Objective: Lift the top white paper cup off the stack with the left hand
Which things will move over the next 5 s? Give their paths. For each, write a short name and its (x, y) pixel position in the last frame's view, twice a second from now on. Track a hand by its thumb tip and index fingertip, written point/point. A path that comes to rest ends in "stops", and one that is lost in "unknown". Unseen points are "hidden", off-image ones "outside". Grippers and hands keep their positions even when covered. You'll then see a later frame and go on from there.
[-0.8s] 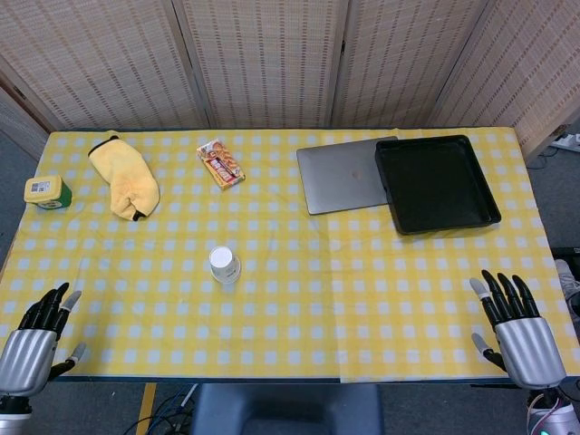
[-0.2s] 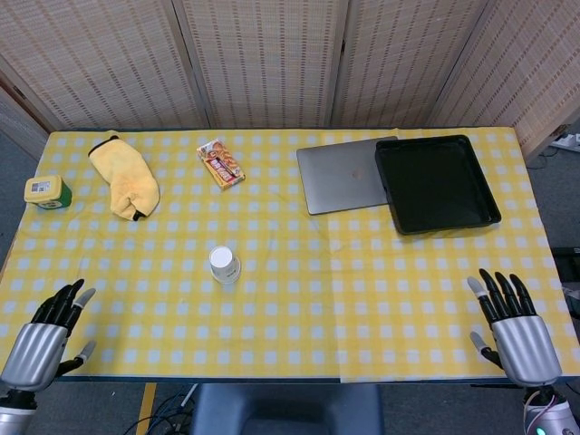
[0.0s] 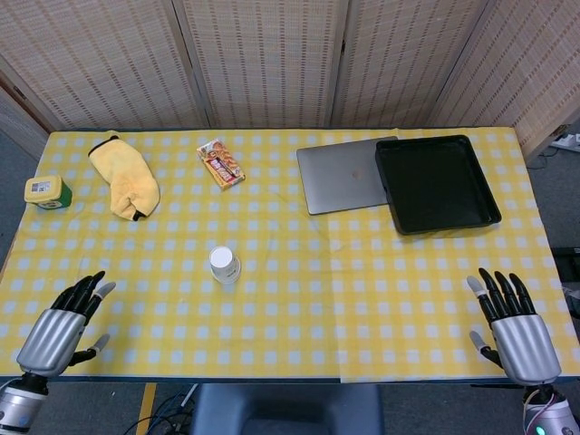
white paper cup: (225, 265) (225, 265) (225, 265) (225, 265) (225, 265) (225, 265) (226, 265) (227, 265) (217, 261) (189, 262) (182, 268)
left robot hand: (108, 335)/(114, 284) (147, 304)/(162, 256) (189, 282)/(208, 239) (211, 274)/(230, 237) (210, 273)/(227, 240) (214, 272)/(229, 243) (216, 273)/(230, 245) (217, 271)/(229, 244) (204, 270)/(217, 241) (177, 272)/(188, 243) (170, 278)/(179, 249)
right robot hand: (471, 332)/(469, 276) (473, 333)/(470, 277) (476, 327)/(475, 271) (480, 325)/(482, 267) (481, 325)/(483, 267) (482, 326)/(484, 268) (482, 326)/(484, 268) (481, 327)/(483, 269) (479, 328)/(480, 270) stops

